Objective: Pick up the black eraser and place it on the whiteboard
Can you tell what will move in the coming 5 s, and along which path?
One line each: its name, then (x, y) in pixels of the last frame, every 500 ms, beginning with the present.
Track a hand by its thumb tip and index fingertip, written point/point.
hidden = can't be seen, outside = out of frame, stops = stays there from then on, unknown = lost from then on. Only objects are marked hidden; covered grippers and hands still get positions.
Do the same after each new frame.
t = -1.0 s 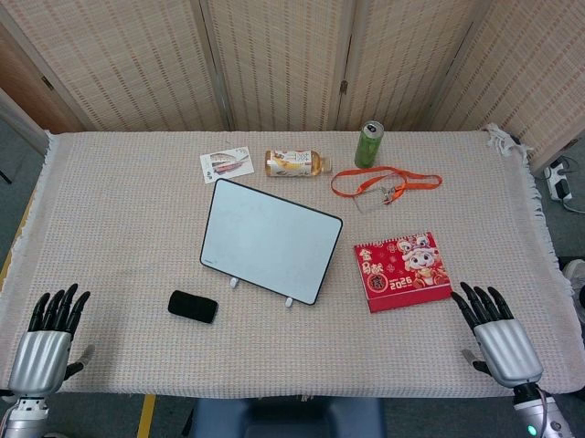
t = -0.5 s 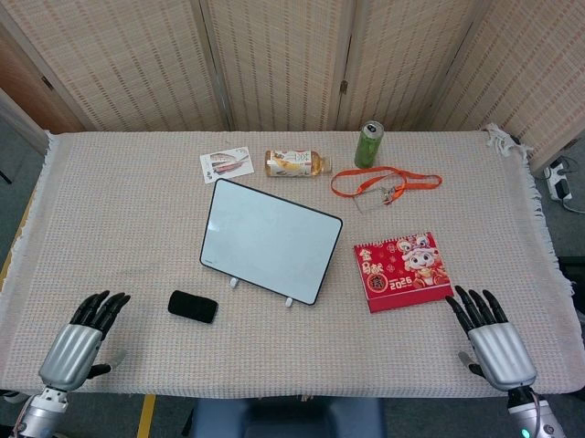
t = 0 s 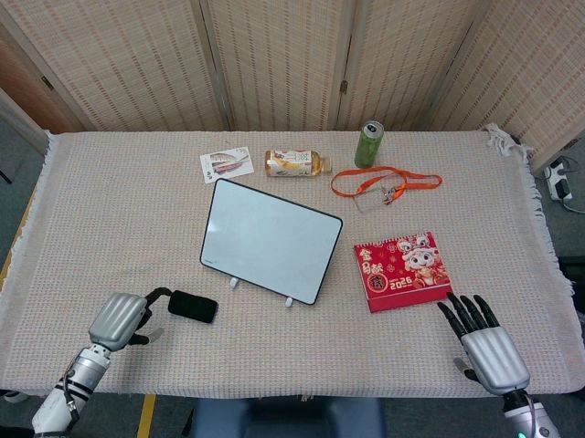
black eraser: (193, 307) (193, 307) (193, 307) (193, 305) (197, 288) (218, 254) (229, 242) (235, 240) stops
left robot hand: (148, 340)/(171, 293) (168, 328)/(186, 288) (178, 326)/(196, 289) (179, 321)/(193, 292) (182, 309)/(195, 276) (206, 279)/(210, 243) (220, 268)/(222, 230) (228, 266)/(229, 229) (227, 267)/(229, 226) (213, 278)/(217, 223) (152, 324)/(157, 262)
right robot hand: (464, 371)/(438, 303) (465, 372)/(438, 303) (466, 373)/(440, 304) (466, 372)/(439, 304) (466, 372)/(439, 304) (470, 371)/(444, 301) stops

